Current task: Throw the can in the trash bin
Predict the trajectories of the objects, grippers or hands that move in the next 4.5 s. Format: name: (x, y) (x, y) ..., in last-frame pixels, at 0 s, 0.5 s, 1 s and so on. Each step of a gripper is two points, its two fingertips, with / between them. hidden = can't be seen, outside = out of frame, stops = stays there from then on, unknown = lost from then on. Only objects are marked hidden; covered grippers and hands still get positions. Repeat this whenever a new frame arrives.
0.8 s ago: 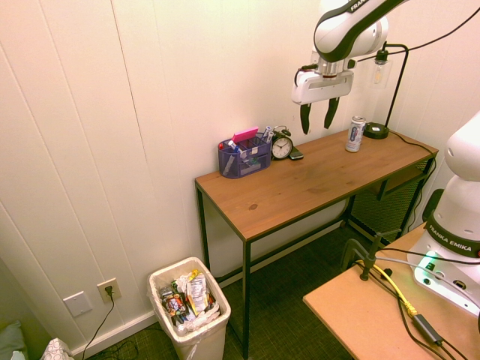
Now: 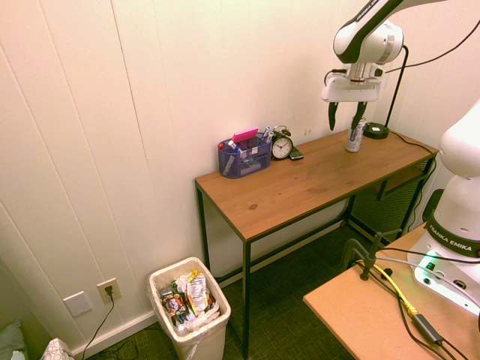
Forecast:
white drink can: (355, 134) (355, 134) (355, 134) (355, 134) (357, 133) (340, 131) (290, 136) (222, 147) (192, 165) (190, 192)
robot gripper: (332, 130)/(353, 129) (338, 130)/(358, 130) (344, 131)/(364, 131) (344, 133)/(366, 133) (348, 133)/(365, 133) (334, 132)/(348, 131) (284, 138)/(298, 134) (215, 150)/(231, 142) (186, 168)/(201, 157) (179, 178)/(195, 168)

